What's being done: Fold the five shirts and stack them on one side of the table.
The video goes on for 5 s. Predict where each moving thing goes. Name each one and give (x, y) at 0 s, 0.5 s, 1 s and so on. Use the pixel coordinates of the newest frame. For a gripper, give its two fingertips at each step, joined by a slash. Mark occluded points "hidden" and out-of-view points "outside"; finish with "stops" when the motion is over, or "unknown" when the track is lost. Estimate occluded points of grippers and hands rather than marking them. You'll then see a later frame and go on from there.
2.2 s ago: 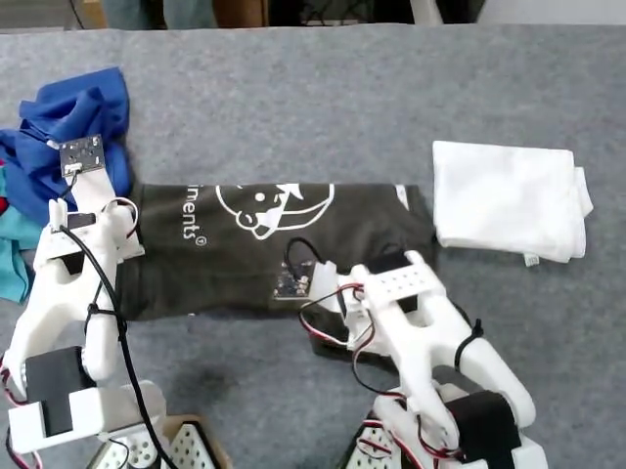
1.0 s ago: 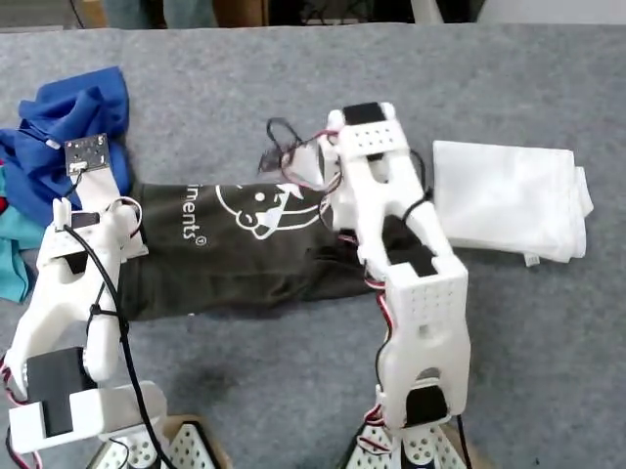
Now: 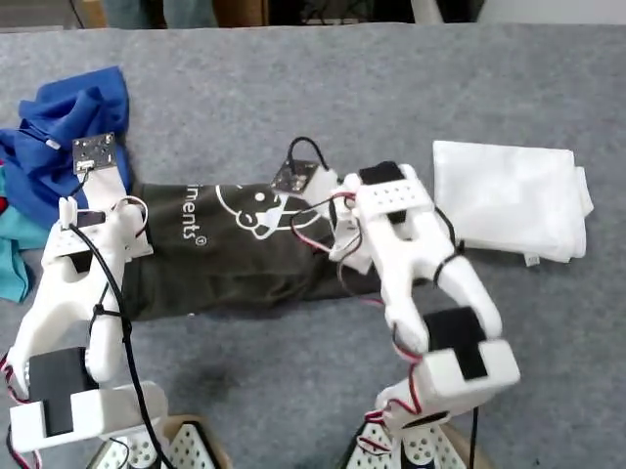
dark green printed shirt: (272, 246) (272, 246) (272, 246) (272, 246) (270, 246) (267, 245) (294, 243) (313, 242) (328, 242) (340, 241) (340, 241)
left gripper: (124, 259)/(132, 257) (124, 259)/(133, 257) (110, 255)/(131, 251) (96, 257)/(137, 251) (110, 262)/(147, 257) (119, 247)/(133, 246) (195, 227)/(204, 229) (260, 228)/(268, 230) (318, 234)/(326, 237) (360, 234)/(373, 238) (313, 211)/(344, 216)
right gripper: (365, 275)/(381, 262) (362, 238)/(381, 225) (381, 273)/(397, 261) (399, 300)/(413, 288) (401, 300)/(415, 287) (400, 290)/(415, 278) (427, 255)/(443, 244) (475, 249)/(491, 243) (526, 252)/(542, 251) (566, 252)/(582, 256) (528, 237)/(545, 238)

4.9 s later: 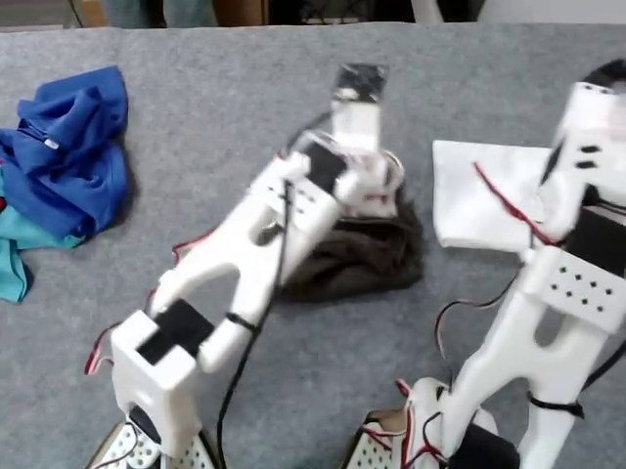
left gripper: (342, 213)/(377, 219) (194, 203)/(211, 203) (182, 215)/(198, 214) (183, 213)/(198, 212) (184, 212)/(199, 211) (186, 212)/(201, 211) (271, 216)/(285, 217) (278, 229)/(289, 231) (265, 238)/(276, 240) (252, 248)/(264, 249) (253, 248)/(265, 249)
right gripper: (561, 244)/(577, 247) (396, 207)/(416, 199) (344, 222)/(370, 211) (385, 190)/(400, 185) (378, 217)/(389, 212) (398, 283)/(409, 279) (429, 278)/(440, 273) (422, 305)/(432, 301) (418, 254)/(433, 251) (415, 203)/(433, 201) (425, 184)/(437, 183)

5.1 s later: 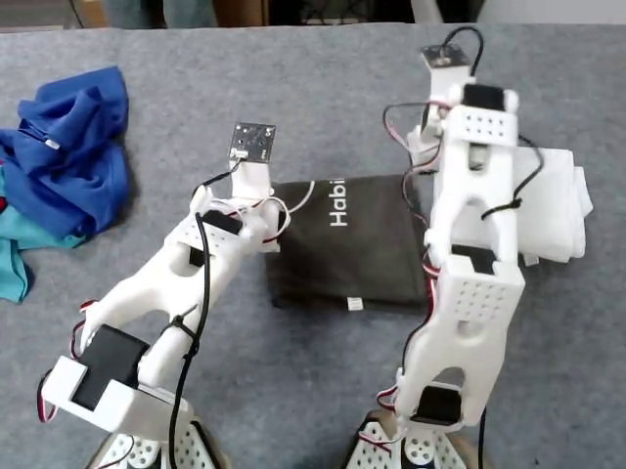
dark green printed shirt: (349, 243) (349, 243) (347, 242) (346, 241) (345, 237) (355, 221) (417, 180) (506, 183) (530, 210) (535, 215) (534, 216)
left gripper: (253, 248)/(265, 249) (243, 239)/(254, 240) (239, 235)/(251, 236) (235, 231)/(247, 231) (235, 230)/(246, 230) (235, 228)/(246, 228) (234, 227)/(245, 227) (230, 226)/(242, 226) (230, 226)/(242, 226) (230, 226)/(242, 226) (196, 217)/(210, 215)
right gripper: (426, 180)/(438, 179) (432, 252)/(457, 252) (411, 264)/(438, 266) (391, 276)/(419, 280) (399, 268)/(410, 270) (412, 233)/(421, 235) (460, 181)/(469, 183) (554, 189)/(563, 193) (575, 207)/(584, 211) (541, 195)/(557, 202) (501, 198)/(516, 204)

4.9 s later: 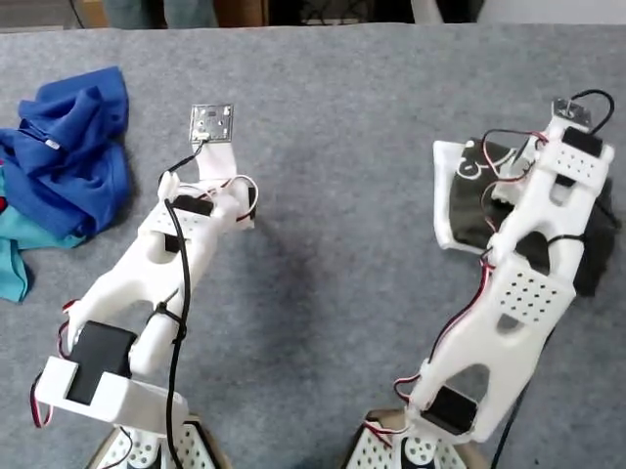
red shirt: (2, 200) hidden (3, 207) (1, 163) (41, 178) (201, 266) (214, 276) (217, 285) (206, 276) (217, 272) (220, 270)
left gripper: (230, 226)/(242, 226) (59, 181)/(83, 173) outside outside (41, 184)/(50, 180) (272, 285)/(290, 297) (109, 276)/(135, 263) (75, 310)/(97, 298) (30, 243)/(50, 231) (12, 272)/(31, 261) outside
right gripper: (505, 215)/(519, 221) (485, 130)/(502, 135) (399, 124)/(418, 124) (377, 128)/(395, 126) (366, 123)/(384, 120) (411, 118)/(429, 120) (318, 178)/(345, 171) (270, 230)/(291, 221) (289, 219)/(300, 213) (336, 205)/(357, 200) (285, 223)/(310, 213)

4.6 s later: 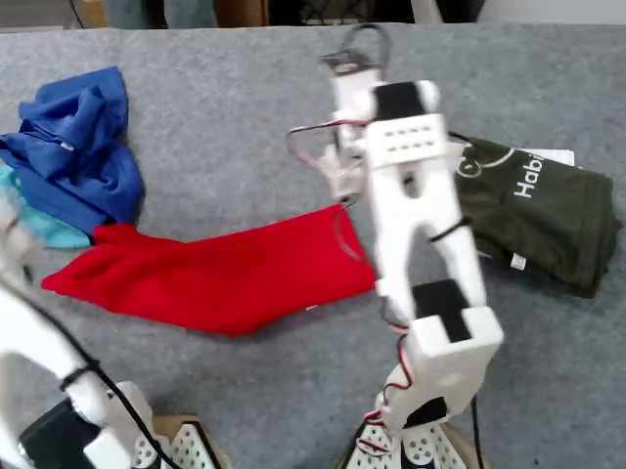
red shirt: (220, 272) (220, 269) (228, 264) (268, 247) (308, 230) (333, 220) (333, 220) (333, 220) (333, 220) (333, 220) (287, 195)
left gripper: (10, 284)/(28, 274) outside outside outside outside (211, 227)/(236, 219) (242, 219)/(274, 211) (250, 223)/(262, 219) (245, 220)/(276, 215) (264, 231)/(274, 228) (204, 143)/(213, 140)
right gripper: (346, 202)/(370, 197) (269, 228)/(295, 217) (222, 247)/(249, 233) (296, 241)/(323, 232) (370, 236)/(397, 230) (415, 233)/(441, 230) (415, 233)/(441, 230) (415, 233)/(441, 230) (409, 255)/(434, 252) stops

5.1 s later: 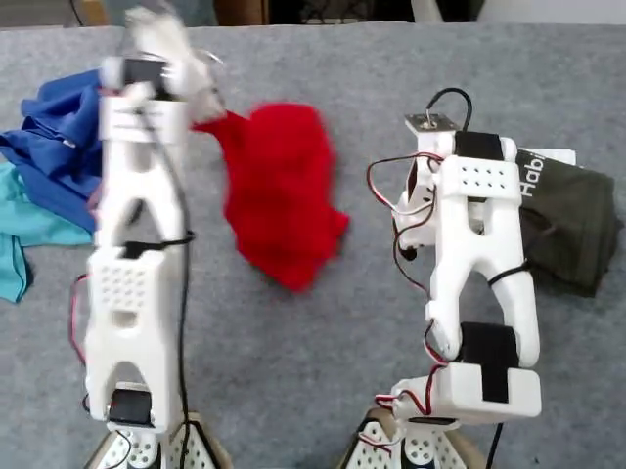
red shirt: (278, 190) (177, 180) (137, 176) (137, 176) (168, 177) (231, 209) (309, 272) (298, 272) (283, 263) (268, 254) (268, 254)
left gripper: (192, 125)/(201, 122) (254, 174)/(268, 181) (227, 202)/(253, 207) (140, 217)/(182, 212) (187, 218)/(212, 217) (257, 236)/(267, 241) (280, 272)/(295, 280) (202, 264)/(234, 275) (185, 263)/(210, 270) (167, 262)/(186, 264) (167, 262)/(186, 264)
right gripper: (409, 255)/(434, 252) (456, 228)/(481, 230) (472, 218)/(497, 221) (467, 220)/(491, 223) (470, 219)/(495, 223) (489, 221)/(514, 226) (498, 235)/(523, 238) (404, 271)/(430, 259) (381, 276)/(408, 263) (358, 280)/(385, 268) (350, 278)/(370, 269)

